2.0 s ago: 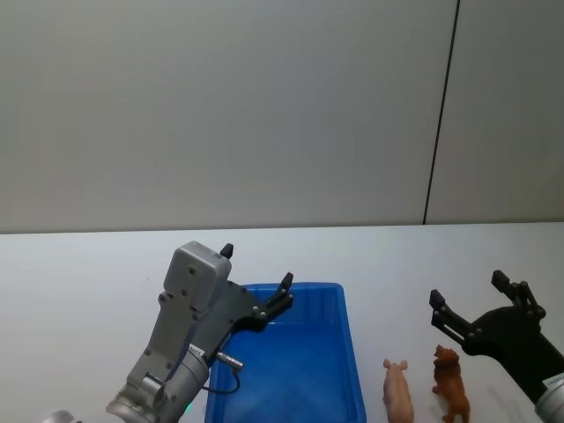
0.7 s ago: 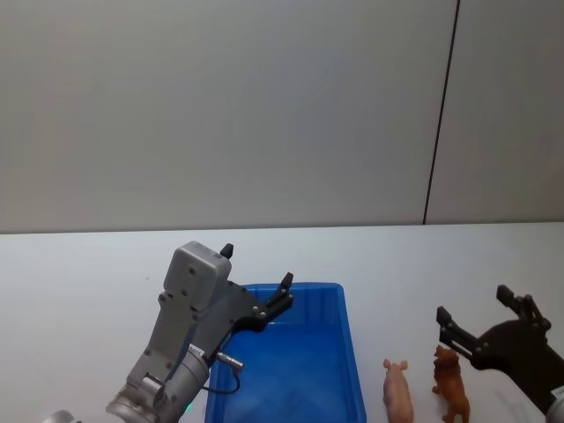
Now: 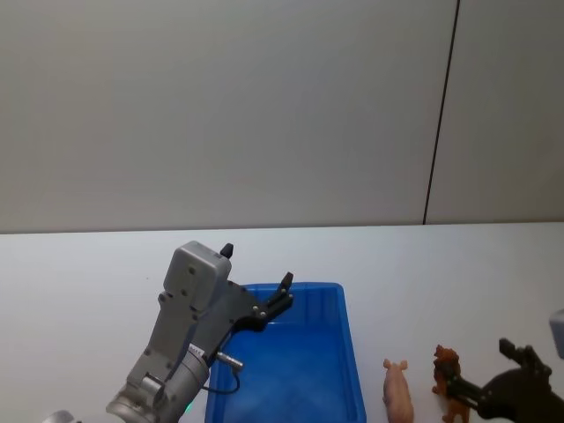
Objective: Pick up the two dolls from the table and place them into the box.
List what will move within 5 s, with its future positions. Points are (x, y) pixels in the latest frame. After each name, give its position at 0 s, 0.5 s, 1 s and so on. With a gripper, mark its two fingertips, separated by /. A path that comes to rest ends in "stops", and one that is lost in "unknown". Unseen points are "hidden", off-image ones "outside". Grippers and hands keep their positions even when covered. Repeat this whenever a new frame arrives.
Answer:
brown toy lion: (451, 385) (451, 385) (451, 385) (440, 352) (428, 319) (417, 286) (312, 335) (246, 362) (256, 366) stops
robot's right gripper: (446, 370)/(500, 347) (439, 401)/(491, 380) (436, 415)/(475, 398) (447, 407)/(464, 401) (452, 363)/(467, 357) (416, 315)/(430, 308) (344, 314)/(359, 305) (303, 329)/(339, 307) (336, 330)/(383, 303) (372, 356)/(421, 331) (380, 390)/(429, 365)

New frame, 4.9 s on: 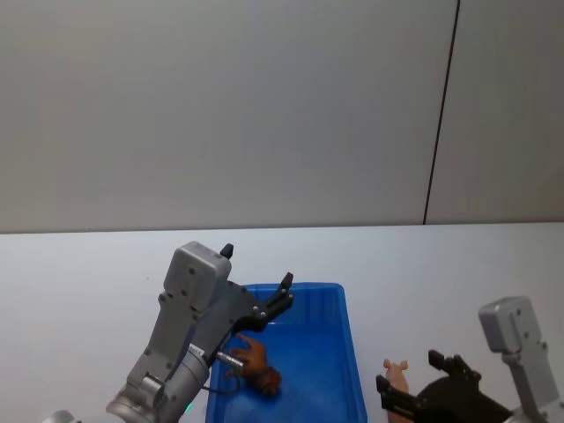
pink toy pig: (397, 394) (397, 394) (397, 394) (400, 370) (391, 337) (363, 290) (342, 338) (322, 386) (309, 414) stops
robot's left gripper: (229, 246)/(286, 274) (229, 245)/(286, 274) (229, 245)/(286, 274) (229, 246)/(286, 274) (229, 245)/(286, 274) (229, 246)/(286, 274) (229, 245)/(286, 274) (229, 245)/(286, 274) (229, 245)/(286, 274) (211, 251)/(269, 278) (154, 291)/(215, 313)
robot's right gripper: (380, 383)/(429, 358) (377, 410)/(426, 385) (378, 412)/(412, 396) (390, 397)/(410, 389) (394, 353)/(414, 345) (359, 310)/(378, 302) (311, 314)/(340, 301) (321, 316)/(368, 293) (373, 321)/(420, 296) (392, 324)/(439, 298) (398, 325)/(445, 298)

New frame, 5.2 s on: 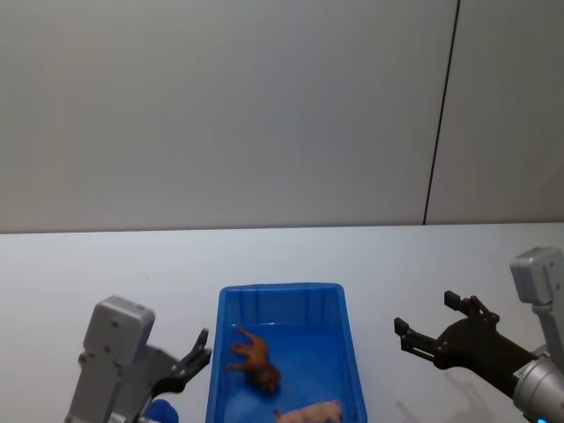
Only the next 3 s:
round blue toy: (159, 417) (159, 417) (159, 417) (159, 417) (158, 413) (157, 387) (173, 335)
robot's left gripper: (139, 310)/(200, 331) (117, 358)/(178, 377) (117, 392)/(176, 409) (127, 404)/(183, 421) (137, 409)/(177, 421) (141, 376)/(168, 384) (179, 309)/(202, 318)

